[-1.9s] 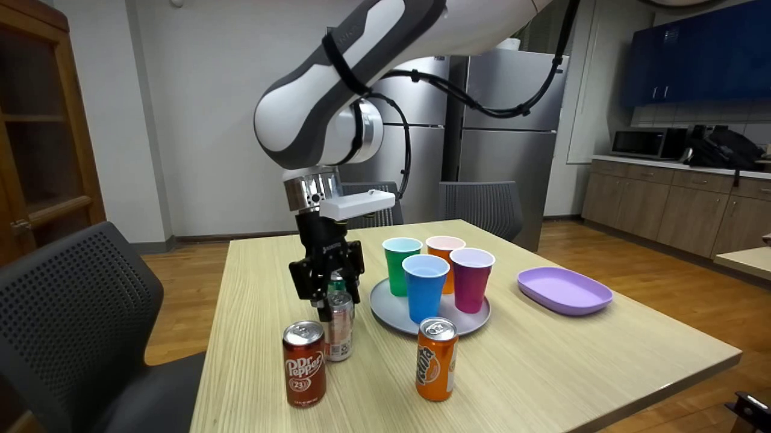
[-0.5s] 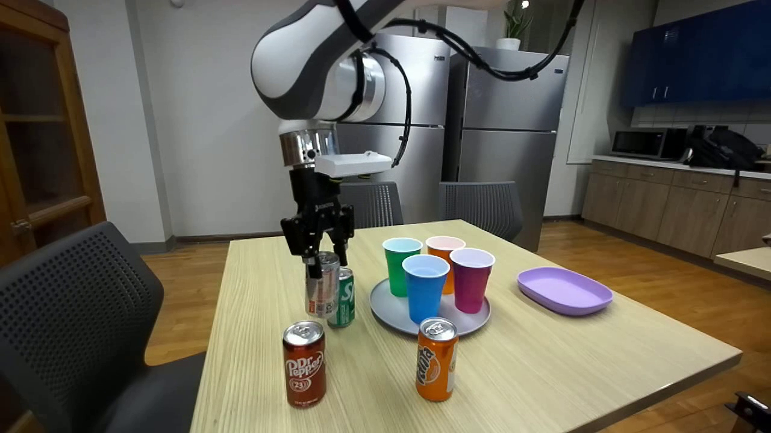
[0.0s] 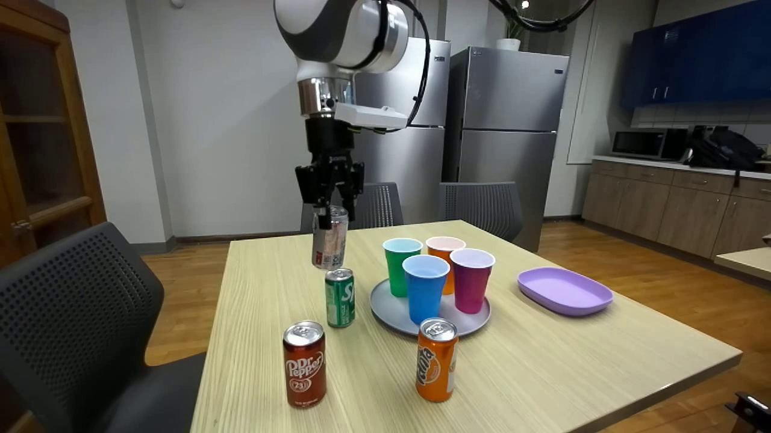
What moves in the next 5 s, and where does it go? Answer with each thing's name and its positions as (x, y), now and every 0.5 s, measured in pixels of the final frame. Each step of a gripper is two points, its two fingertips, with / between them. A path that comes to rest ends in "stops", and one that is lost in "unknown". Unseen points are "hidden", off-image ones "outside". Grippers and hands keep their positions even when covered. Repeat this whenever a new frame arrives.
silver Diet Coke can: (330, 238) (346, 213) (371, 201) (403, 197) (436, 195) (469, 204) (502, 214) (534, 223) (558, 232) (559, 241) (561, 249)
gripper: (347, 222)/(327, 230) (363, 198)/(345, 203) (388, 185)/(371, 189) (417, 177)/(401, 180) (451, 180)/(435, 182) (489, 186)/(472, 188) (522, 196)/(505, 198) (554, 211)/(535, 212) (578, 220)/(557, 221) (583, 231)/(562, 231) (581, 239)/(560, 240)

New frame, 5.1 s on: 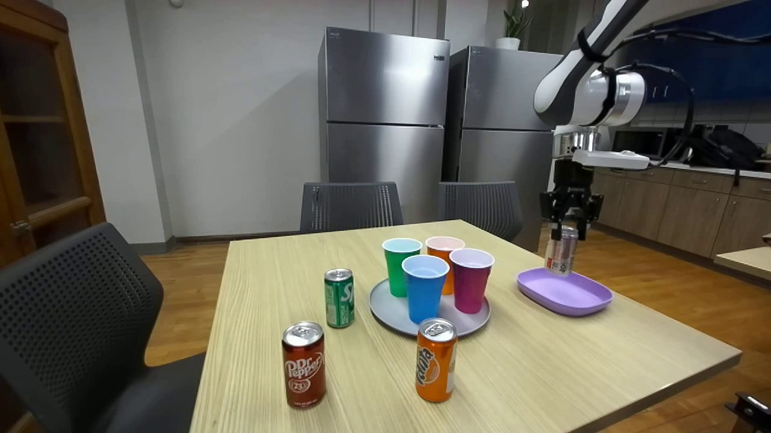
silver Diet Coke can: (561, 250) (558, 253) (561, 257) (565, 262) stops
gripper: (580, 240)/(559, 241) (576, 243)/(556, 244) (579, 249)/(558, 250) (583, 253)/(562, 253) (582, 254)/(561, 255) (587, 245)/(554, 246) (576, 216)/(544, 216) (556, 199)/(524, 199) (554, 199)/(523, 200) stops

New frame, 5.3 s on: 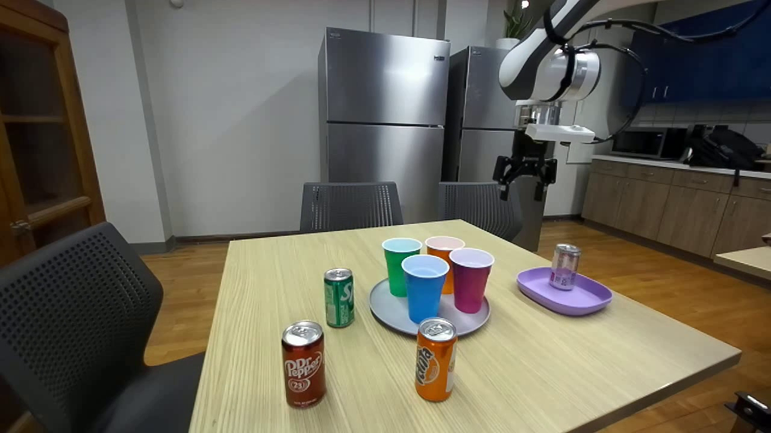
gripper: (536, 201)/(506, 202) (506, 195)/(477, 196) (468, 189)/(440, 192) (431, 186)/(403, 190) (395, 189)/(367, 195) (368, 209)/(339, 218) (358, 233)/(330, 245) (350, 255)/(322, 269) (350, 269)/(322, 283) (354, 276)/(326, 291) (352, 282)/(333, 293)

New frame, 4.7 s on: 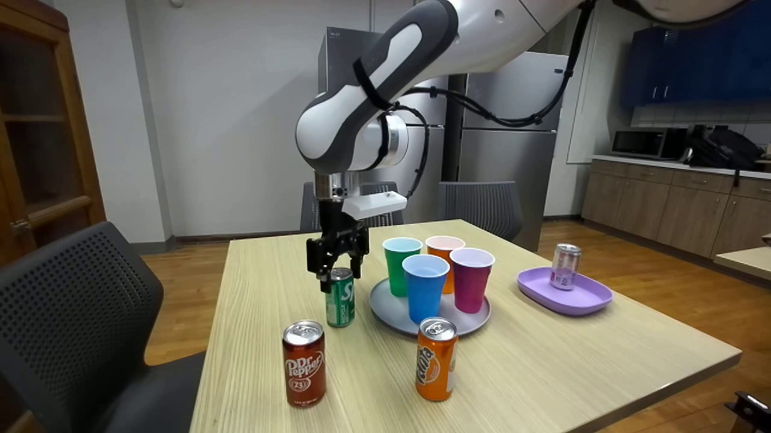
green Sprite can: (340, 298) (340, 298) (339, 290) (337, 269) (345, 242) (365, 216) (393, 198) (423, 190) (451, 188) (484, 198) (512, 213)
gripper: (354, 278)/(328, 292) (352, 282)/(334, 293) (351, 275)/(333, 285) (349, 255)/(331, 264) (357, 228)/(339, 236) (377, 203)/(359, 209) (404, 185)/(387, 189) (436, 176)/(419, 180) (464, 176)/(447, 180) (497, 183)/(479, 186) (527, 201)/(507, 203)

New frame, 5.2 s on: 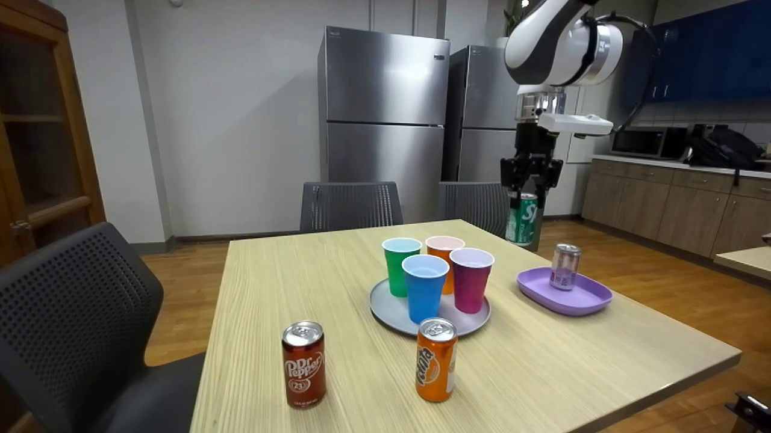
green Sprite can: (522, 219) (537, 234) (545, 249) (549, 263) (545, 263) (541, 262) (539, 266) stops
gripper: (537, 208)/(517, 210) (557, 225)/(534, 226) (562, 242)/(538, 242) (567, 255)/(542, 255) (564, 255)/(540, 255) (557, 256)/(534, 255) (554, 258)/(531, 258) (556, 259)/(531, 258) (560, 252)/(525, 251) (556, 227)/(522, 226) (536, 191)/(504, 193)

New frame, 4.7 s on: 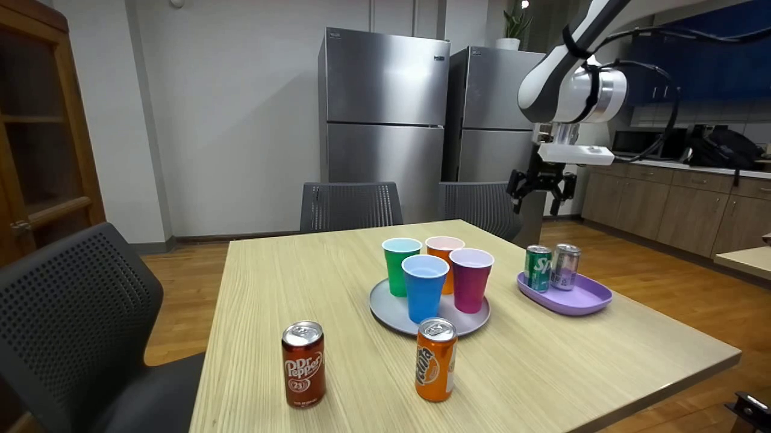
gripper: (552, 214)/(518, 214) (524, 182)/(493, 184) (476, 165)/(445, 168) (422, 163)/(393, 167) (378, 170)/(352, 177) (348, 191)/(325, 202) (328, 220)/(308, 237) (318, 256)/(303, 281) (316, 284)/(305, 315) (317, 309)/(309, 344) (314, 324)/(308, 362)

